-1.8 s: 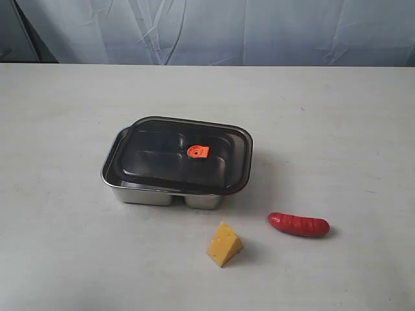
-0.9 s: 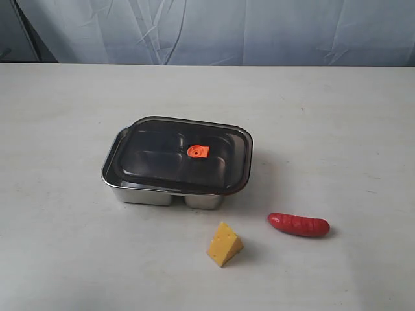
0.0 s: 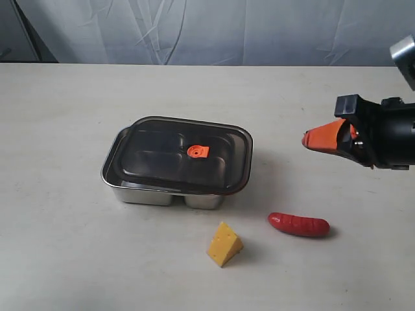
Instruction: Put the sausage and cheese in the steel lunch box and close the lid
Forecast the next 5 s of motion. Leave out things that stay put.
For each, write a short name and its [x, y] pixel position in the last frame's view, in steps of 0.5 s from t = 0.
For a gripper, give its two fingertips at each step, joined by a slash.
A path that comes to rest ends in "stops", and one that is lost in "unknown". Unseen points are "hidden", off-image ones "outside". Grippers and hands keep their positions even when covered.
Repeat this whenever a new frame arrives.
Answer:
translucent lid with orange valve: [184, 155] [184, 155] [184, 155] [184, 155] [180, 154] [174, 134] [261, 62] [305, 65] [343, 109] [358, 143] [336, 163]
robot's right gripper: [307, 140]/[307, 140] [262, 156]/[262, 156] [248, 157]/[270, 180] [228, 157]/[246, 177] [234, 160]/[240, 166] [229, 140]/[232, 143] [305, 68]/[310, 67] [347, 60]/[351, 55] outside [358, 163]/[359, 159] [326, 211]/[337, 187]

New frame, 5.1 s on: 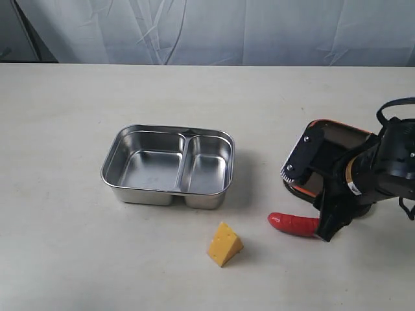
robot's right gripper: [322, 208]/[336, 181] [314, 202]/[332, 182] [285, 235]/[300, 199] [275, 244]/[288, 210] [278, 245]/[288, 213] [273, 240]/[283, 208] [276, 232]/[282, 212] [285, 201]/[288, 196] [298, 190]/[298, 190] [288, 216]/[310, 188] [292, 231]/[306, 211]

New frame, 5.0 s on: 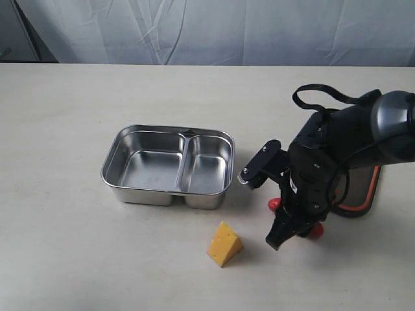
red sausage: [296, 218] [289, 183] [239, 167] [180, 155] [147, 149] [156, 151] [160, 152] stops
yellow cheese wedge: [225, 244] [225, 244] [225, 244] [225, 244] [225, 244] [225, 244] [225, 244] [225, 244] hidden hidden [238, 237]
robot's right gripper: [292, 231]/[306, 211] [293, 213]/[306, 197] [195, 147]/[210, 133] [150, 149]/[164, 136] [137, 159]/[157, 140] [153, 141]/[179, 120] [219, 200]/[262, 186] [195, 234]/[237, 215] [216, 252]/[243, 235] [225, 237]/[248, 222] [238, 214]/[238, 214]

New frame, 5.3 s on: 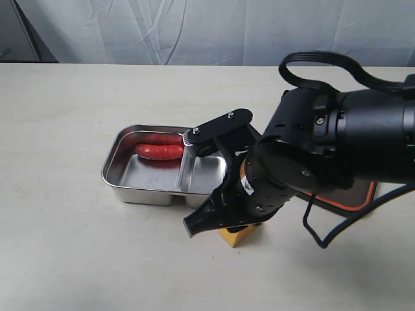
yellow cheese wedge: [237, 228] hidden hidden hidden hidden [246, 246] [257, 249] [257, 249] [257, 249] [257, 249] hidden
robot's right gripper: [224, 217]/[245, 204] [237, 235]/[266, 205] [223, 237]/[246, 202] [224, 248]/[242, 214] [223, 255]/[244, 225] [235, 234]/[235, 234] [281, 238]/[281, 238] [255, 229]/[255, 229] [222, 233]/[276, 234] [233, 248]/[286, 254] [245, 247]/[272, 249]

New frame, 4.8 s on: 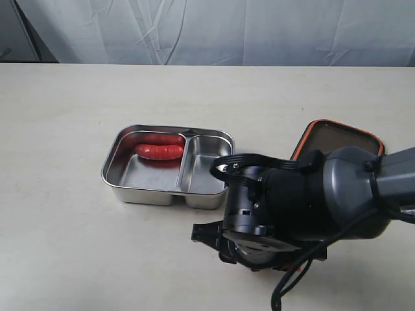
translucent lid with orange valve: [334, 167] [334, 167] [334, 167] [334, 167] [334, 167] [334, 167] [334, 167] [334, 167] [334, 167] [334, 167] [349, 176]
yellow cheese wedge: hidden hidden [242, 146] [213, 139] hidden [208, 179] stops
robot's right gripper: [238, 251]/[275, 256] [270, 241]/[299, 240] [227, 166]/[255, 161] [202, 155]/[226, 147] [198, 167]/[221, 159] [193, 172]/[228, 162] [219, 138]/[263, 125] [286, 178]/[333, 165] [291, 160]/[326, 152] [270, 179]/[300, 170] [286, 186]/[296, 184]

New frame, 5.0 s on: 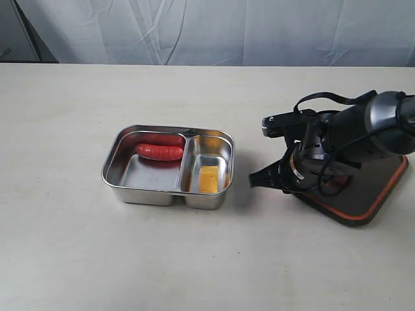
translucent lid with orange valve: [349, 176] [342, 158] [331, 125] [302, 119] [278, 117] [234, 108] [204, 79] [172, 66] [141, 59] [107, 62] [88, 68]
robot's left gripper: outside outside [12, 195]/[12, 195] [29, 218]/[29, 221] [27, 209]/[38, 243] outside [51, 104]/[70, 115] [82, 85]/[93, 103] [77, 78]/[92, 100] [86, 85]/[103, 102] [86, 86]/[104, 101]
robot's right gripper: [286, 186]/[296, 184] [287, 185]/[296, 183] [278, 132]/[280, 132] [257, 103]/[260, 102] [232, 94]/[235, 94] [202, 87]/[204, 87] [187, 66]/[189, 67] outside [100, 16]/[103, 17] [66, 5]/[69, 5] [35, 24]/[38, 24]

